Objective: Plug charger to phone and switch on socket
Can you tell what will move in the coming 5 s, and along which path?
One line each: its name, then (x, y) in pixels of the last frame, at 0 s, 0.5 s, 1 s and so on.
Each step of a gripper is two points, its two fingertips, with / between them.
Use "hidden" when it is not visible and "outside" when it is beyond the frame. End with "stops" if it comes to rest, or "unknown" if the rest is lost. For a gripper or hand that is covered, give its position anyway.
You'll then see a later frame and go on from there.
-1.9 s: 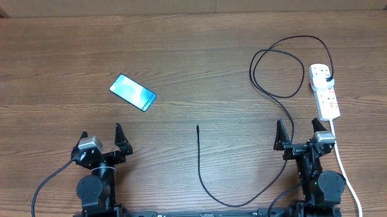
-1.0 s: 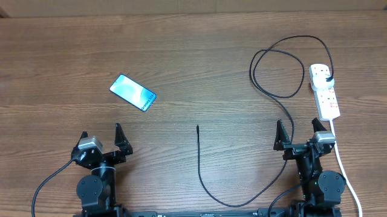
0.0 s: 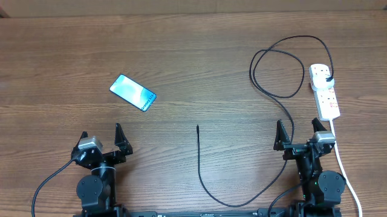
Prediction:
robot's left gripper: (87, 133)/(118, 125) (87, 133)/(118, 125) (87, 133)/(118, 125) (87, 133)/(118, 125) (87, 133)/(118, 125) (87, 133)/(118, 125) (87, 133)/(118, 125) (87, 133)/(118, 125) (89, 133)/(120, 125) (88, 130)/(120, 124) (84, 126)/(118, 120)

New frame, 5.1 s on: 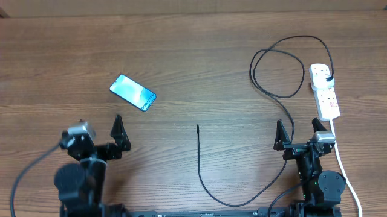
robot's left gripper: (84, 122)/(118, 117) (82, 101)/(115, 92) (95, 105)/(124, 94) (112, 110)/(134, 90) (133, 91)/(155, 72) (128, 103)/(146, 79) (125, 109)/(139, 86) (126, 107)/(139, 83) (127, 105)/(139, 81) (124, 100)/(136, 77) (127, 103)/(138, 80)

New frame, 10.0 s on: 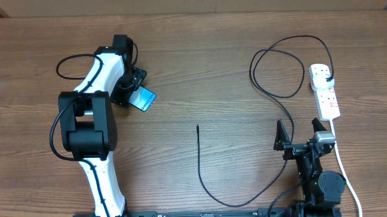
smartphone with blue screen: (133, 93) (133, 93) (132, 93) (132, 93) (132, 93) (132, 93) (132, 93) (132, 93) (132, 93) (138, 85) (145, 76)
robot's left gripper: (127, 107)/(139, 85) (127, 106)/(138, 86) (127, 105)/(138, 86) (127, 105)/(137, 87) (127, 104)/(137, 87) (127, 104)/(137, 87) (128, 103)/(137, 87) (128, 103)/(137, 87) (127, 103)/(137, 87) (126, 97)/(136, 82) (125, 87)/(135, 70)

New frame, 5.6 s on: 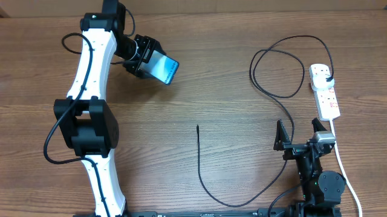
smartphone with blue screen: (154, 64) (180, 64) (191, 64) (195, 62) (195, 62) (196, 61) (195, 61) (190, 69) (186, 80) (183, 83) (181, 81)
robot's left gripper: (156, 75)/(165, 55) (181, 75)/(189, 54) (190, 72)/(197, 49) (193, 70)/(199, 46) (193, 70)/(199, 46) (194, 69)/(199, 45) (193, 70)/(199, 46) (188, 78)/(197, 58) (181, 89)/(196, 73) (173, 89)/(189, 76) (172, 85)/(188, 72)

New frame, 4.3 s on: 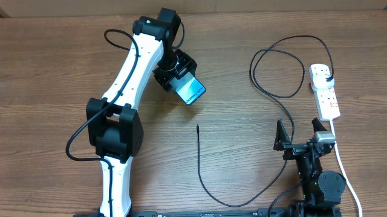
smartphone with blue screen: (184, 84) (181, 82) (180, 80) (179, 80) (179, 80) (179, 80) (179, 80) (183, 81) (192, 83) (195, 83) (197, 83)
robot's left gripper: (176, 90)/(192, 76) (172, 86)/(188, 73) (170, 84)/(186, 71) (169, 84)/(185, 71) (169, 84)/(185, 71) (169, 84)/(185, 71) (170, 84)/(186, 71) (174, 86)/(188, 71) (185, 89)/(198, 73) (188, 91)/(200, 73) (191, 91)/(202, 73)
robot's right gripper: (281, 121)/(313, 119) (281, 121)/(313, 119) (281, 121)/(313, 119) (283, 121)/(315, 120) (282, 121)/(315, 118) (279, 114)/(313, 109) (255, 88)/(275, 78) (250, 75)/(258, 80) (250, 76)/(255, 83) (248, 78)/(254, 89) (225, 82)/(236, 94)

